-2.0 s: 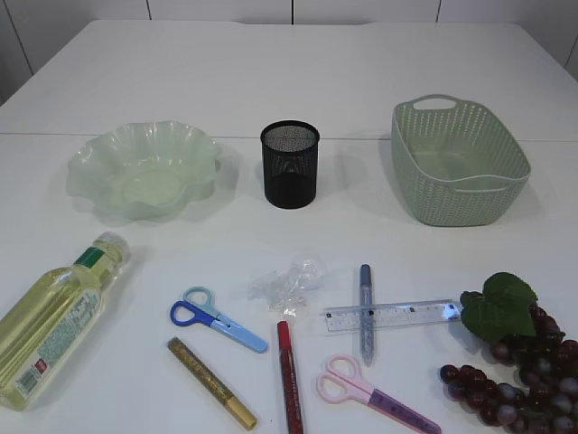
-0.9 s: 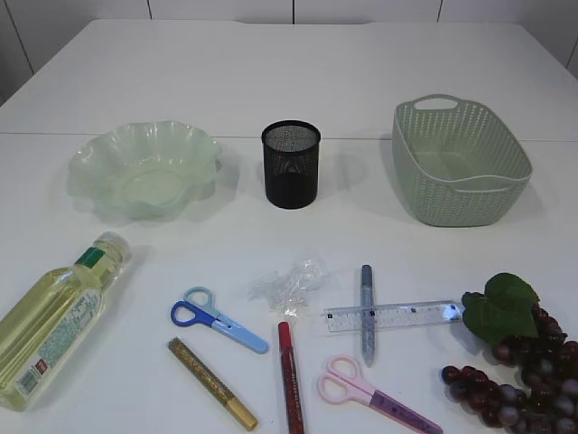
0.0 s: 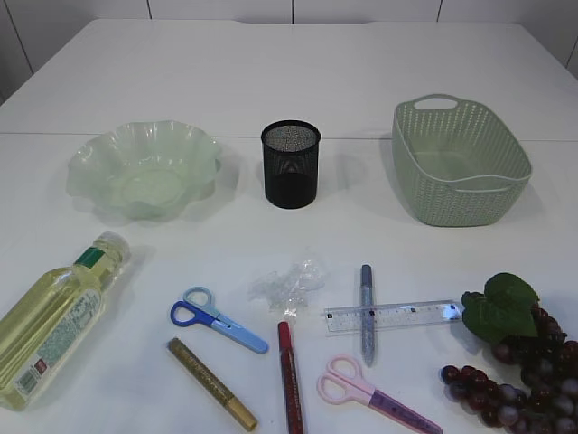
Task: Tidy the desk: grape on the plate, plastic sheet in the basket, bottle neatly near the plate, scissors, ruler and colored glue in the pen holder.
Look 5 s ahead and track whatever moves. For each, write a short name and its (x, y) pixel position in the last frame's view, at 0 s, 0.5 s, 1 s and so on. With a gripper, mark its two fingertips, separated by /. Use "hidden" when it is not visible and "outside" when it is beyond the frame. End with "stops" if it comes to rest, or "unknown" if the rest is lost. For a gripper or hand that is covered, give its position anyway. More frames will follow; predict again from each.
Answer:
bunch of dark red grapes: (526, 366) (526, 366) (526, 366) (526, 366) (526, 368) (531, 355) (539, 331) (546, 280) (526, 196) (458, 146) (406, 133)
robot's left gripper: outside outside outside/(4, 266) outside/(4, 267) outside/(4, 267) outside/(4, 268) outside/(2, 268) outside outside/(5, 280) outside/(13, 275) outside/(12, 275)
robot's right gripper: outside (564, 305)/outside (525, 345)/(573, 322) (513, 361)/(558, 337) (515, 370)/(555, 349) (527, 365)/(546, 355) (541, 328)/(558, 320) (571, 280)/outside (523, 154)/(540, 154) (441, 14)/(452, 26) outside

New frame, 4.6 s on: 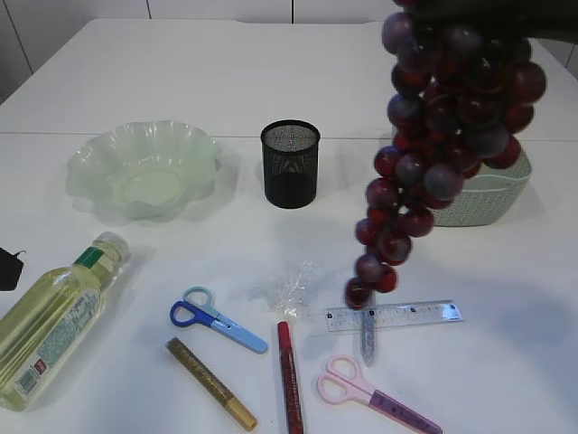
bunch of dark red grapes: (444, 136) (397, 133) (363, 127) (351, 118) (354, 116) (355, 117) (359, 125) (354, 126) (356, 134) (355, 139) (314, 127)
robot's left gripper: outside/(13, 275) outside/(18, 269) (87, 143)/(97, 150) (205, 101)/(214, 130) (279, 123)/(307, 156) (322, 113)/(345, 141) (383, 124)/(416, 157) (390, 138)/(413, 167) (395, 148)/(404, 158) (400, 149)/(406, 160) (400, 150)/(406, 161)
robot's right gripper: outside/(430, 9) outside/(347, 2) outside/(347, 1) outside outside outside outside outside outside outside outside

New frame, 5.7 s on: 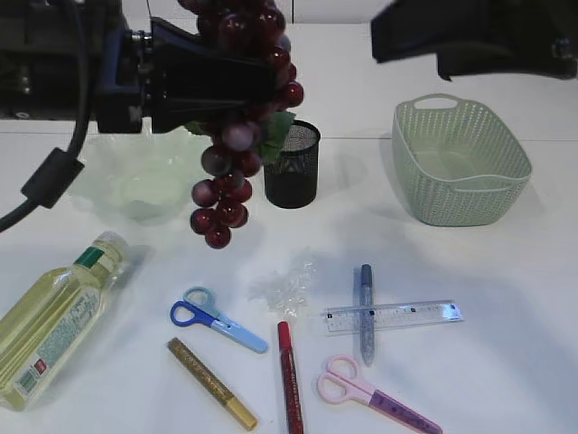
bunch of dark red grapes: (240, 104) (189, 93) (138, 81) (129, 102) (148, 143) (160, 169) stops
robot's left gripper: (267, 71)/(271, 77) (190, 63)/(199, 67) (121, 22)/(133, 24) (164, 95)/(175, 96) (133, 105)/(174, 111) (122, 78)/(163, 84) (180, 79)/(212, 81) (222, 113)/(249, 111) (199, 184)/(227, 186) (127, 178)/(158, 185) (89, 180)/(124, 185)
robot's right gripper: (385, 51)/(442, 65) outside outside outside outside outside outside outside outside outside outside

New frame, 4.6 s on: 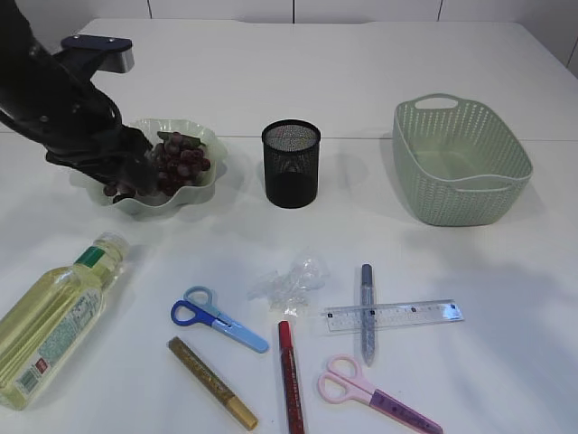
crumpled clear plastic sheet: (289, 285) (289, 285) (289, 285) (289, 285) (289, 285) (289, 285) (289, 285) (289, 285) (289, 285) (289, 289) (286, 270)
robot's left gripper: (121, 179)/(152, 186) (83, 183)/(119, 189) (11, 214)/(50, 224) outside/(26, 241) outside/(25, 243) outside/(24, 252) outside/(22, 255) outside/(21, 256) outside/(20, 259) stops
robot's right gripper: outside outside outside (569, 208)/outside (509, 194)/(572, 187) (354, 233)/(402, 223) (292, 244)/(335, 227) (289, 273)/(327, 252) (281, 298)/(319, 279) (294, 293)/(307, 287) (296, 273)/(303, 269)

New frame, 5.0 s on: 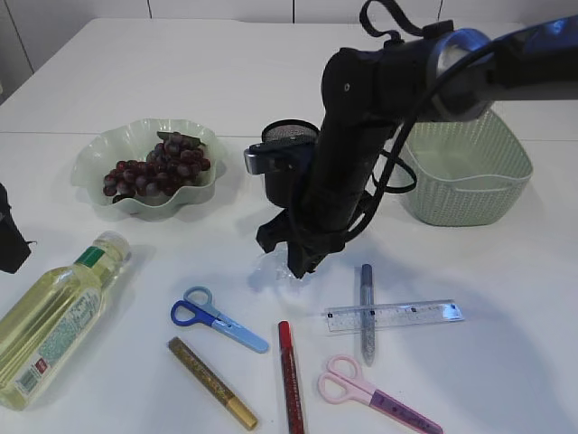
crumpled clear plastic sheet: (285, 269) (339, 187) (445, 139) (449, 169) (449, 173) stops
robot's left gripper: outside/(19, 261) outside/(18, 262) outside/(18, 263) outside/(18, 263) outside/(17, 265) outside outside/(30, 313) (6, 301)/(55, 320) (16, 305)/(65, 324) (23, 315)/(69, 335) (26, 320)/(71, 340)
robot's right gripper: (296, 270)/(304, 267) (354, 182)/(362, 180) (467, 130)/(476, 129) (453, 124)/(502, 120) (479, 131)/(526, 128) (542, 193)/outside outside (576, 253)/outside (576, 251)/outside stops

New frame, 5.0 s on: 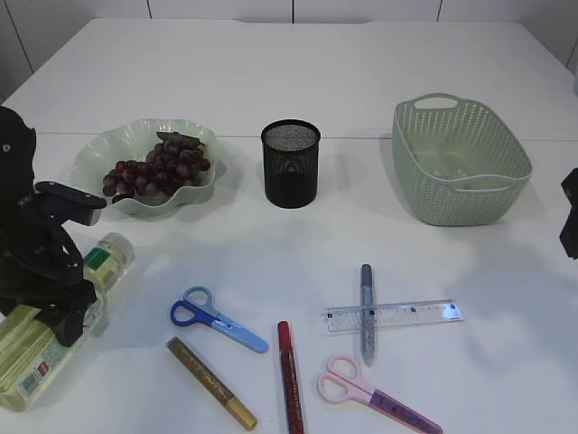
bottle of yellow liquid: (59, 323) (59, 322) (59, 322) (69, 296) (47, 262) (43, 172) (83, 174) (123, 177) (163, 179) (168, 197) (170, 197)
robot's left gripper: (26, 321)/(72, 341) (31, 327)/(66, 343) (35, 328)/(67, 341) (53, 304)/(86, 316) (29, 273)/(65, 284) (37, 177)/(75, 185) (61, 130)/(98, 142) (118, 178)/(149, 190) (160, 186)/(187, 198) (166, 204)/(192, 214) (164, 203)/(196, 216)

